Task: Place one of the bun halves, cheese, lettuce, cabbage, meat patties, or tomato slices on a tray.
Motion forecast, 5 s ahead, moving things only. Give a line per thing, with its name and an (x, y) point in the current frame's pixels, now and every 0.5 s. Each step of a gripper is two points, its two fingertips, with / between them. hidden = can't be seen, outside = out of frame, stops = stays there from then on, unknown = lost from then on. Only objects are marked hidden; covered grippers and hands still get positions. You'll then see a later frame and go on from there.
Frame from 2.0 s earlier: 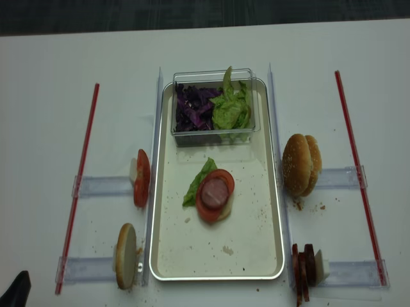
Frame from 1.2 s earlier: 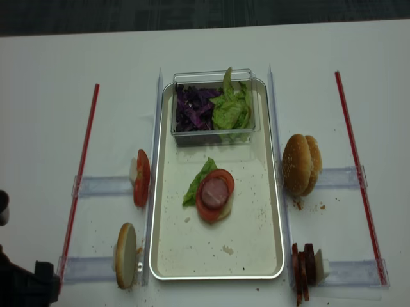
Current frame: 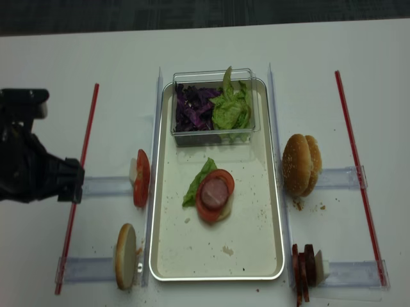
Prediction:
black robot gripper: (28, 201)/(78, 203) (56, 148)/(100, 147) (72, 106)/(112, 105) (100, 97)/(138, 101) (134, 97)/(168, 107) (168, 97)/(198, 113) (179, 101)/(207, 118) (180, 105)/(207, 121) (183, 111)/(204, 123) (188, 115)/(198, 121) (191, 116)/(196, 119)

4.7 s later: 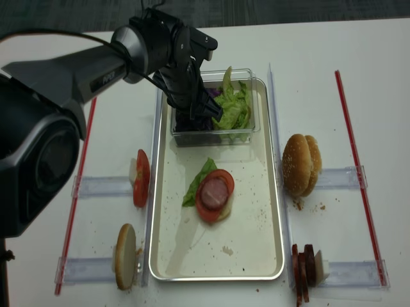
clump of purple cabbage: (195, 112) (194, 112) (193, 107) (190, 98) (188, 92) (187, 91) (174, 111) (172, 126) (177, 139) (183, 152) (203, 172)
black robot gripper: (191, 116)/(197, 120) (191, 116)/(195, 119) (190, 110)/(194, 113) (187, 98)/(191, 101) (185, 91)/(189, 93) (184, 90)/(188, 92) (170, 111)/(175, 114) (168, 127)/(173, 131) (173, 141)/(178, 144) (179, 155)/(184, 158) (199, 174)/(204, 177)

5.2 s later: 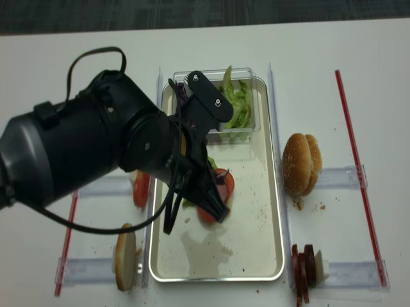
black robot gripper: (205, 180)/(210, 184) (210, 182)/(216, 185) (213, 181)/(219, 185) (214, 180)/(219, 184) (213, 182)/(219, 186) (213, 183)/(219, 187) (203, 176)/(231, 192) (195, 169)/(239, 192) (193, 163)/(241, 186) (193, 161)/(242, 184) (193, 160)/(242, 183)

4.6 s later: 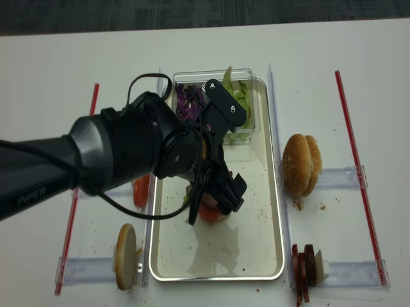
black robot gripper: (193, 161)/(242, 184) (192, 159)/(241, 182) (163, 136)/(207, 154) (133, 113)/(173, 125) (79, 109)/(132, 114) (37, 111)/(101, 112) (34, 122)/(98, 122) (24, 145)/(90, 145) (16, 176)/(79, 176) (9, 207)/(68, 206) (2, 239)/(57, 237)

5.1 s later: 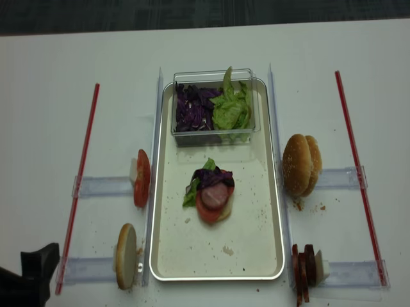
black robot gripper: (0, 246)/(54, 244) (0, 268)/(44, 267) (0, 271)/(36, 271) (0, 272)/(34, 272) stops

